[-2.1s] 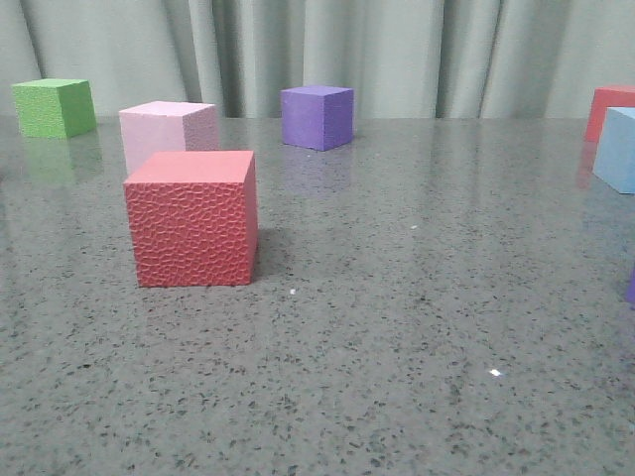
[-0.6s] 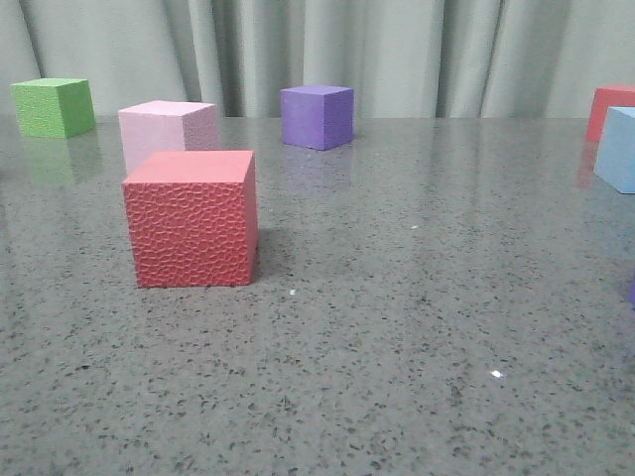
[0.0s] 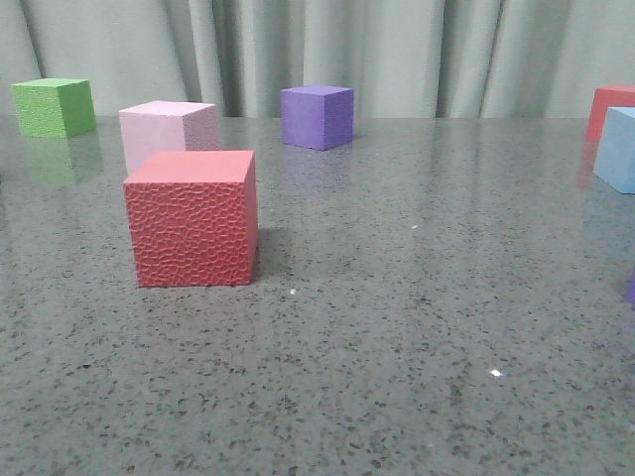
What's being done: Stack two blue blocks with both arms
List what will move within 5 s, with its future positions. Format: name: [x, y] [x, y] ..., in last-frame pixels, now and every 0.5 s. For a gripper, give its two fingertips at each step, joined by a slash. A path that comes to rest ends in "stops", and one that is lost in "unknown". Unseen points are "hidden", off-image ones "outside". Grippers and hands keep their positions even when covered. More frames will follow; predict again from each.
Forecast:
light blue block: [633, 150] [633, 150] [633, 150] [633, 150] [633, 150] [633, 150] [633, 150] [633, 150] [633, 150] [632, 150] [633, 107]
robot's right gripper: outside outside outside outside outside outside outside outside [615, 131]/outside [619, 146]/outside [632, 123]/outside

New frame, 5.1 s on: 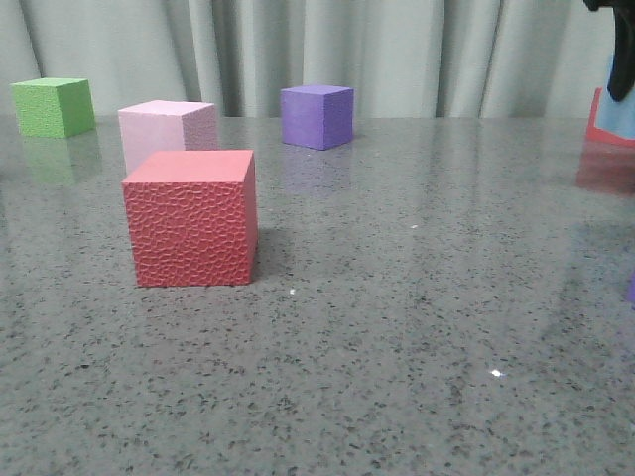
light blue block: [633, 96] [543, 108] [451, 120] [360, 132] [356, 143] [353, 152] stops
robot's right gripper: [628, 97]/outside [496, 37]/[557, 45] [374, 71]/[430, 83] [332, 122]/[387, 131] [329, 135]/[384, 143] [320, 132]/[391, 144] [319, 103]/[392, 116] outside outside outside outside

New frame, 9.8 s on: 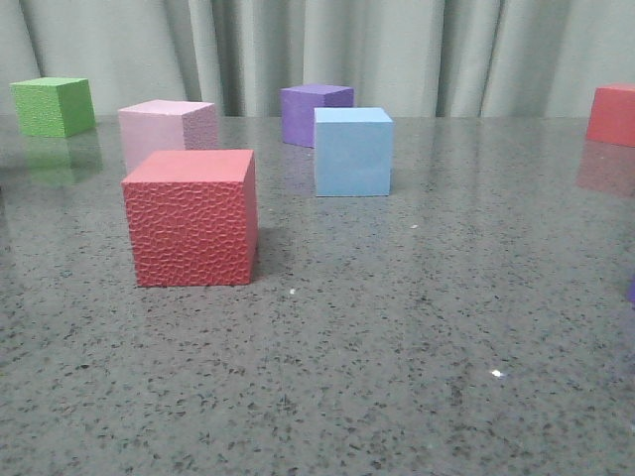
light blue block: hidden hidden [0, 48] [42, 3] [185, 0] [294, 4] [318, 8] [324, 10] [334, 10] [338, 37] [341, 52]
robot's left gripper: outside outside outside outside outside outside outside outside outside outside/[332, 14] [327, 17]/[336, 34]

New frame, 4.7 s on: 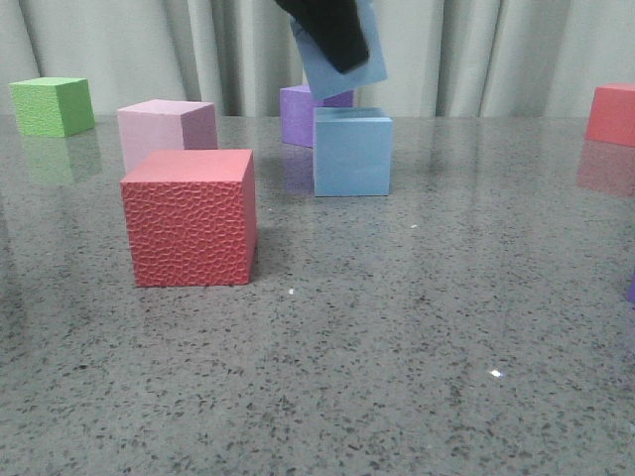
light blue block: [339, 49] [342, 54] [343, 57] [342, 60] [345, 64] [346, 64] [343, 66] [341, 66] [348, 70] [356, 76] [355, 76]
robot's left gripper: [325, 9]/[334, 26] [329, 17]/[338, 33] [330, 17]/[338, 34] [331, 19]/[339, 36] [334, 26]/[342, 43] [335, 26]/[343, 43] [331, 27]/[339, 45] [330, 27]/[338, 45] [330, 27]/[338, 46] [328, 24]/[340, 49] [326, 16]/[341, 41]

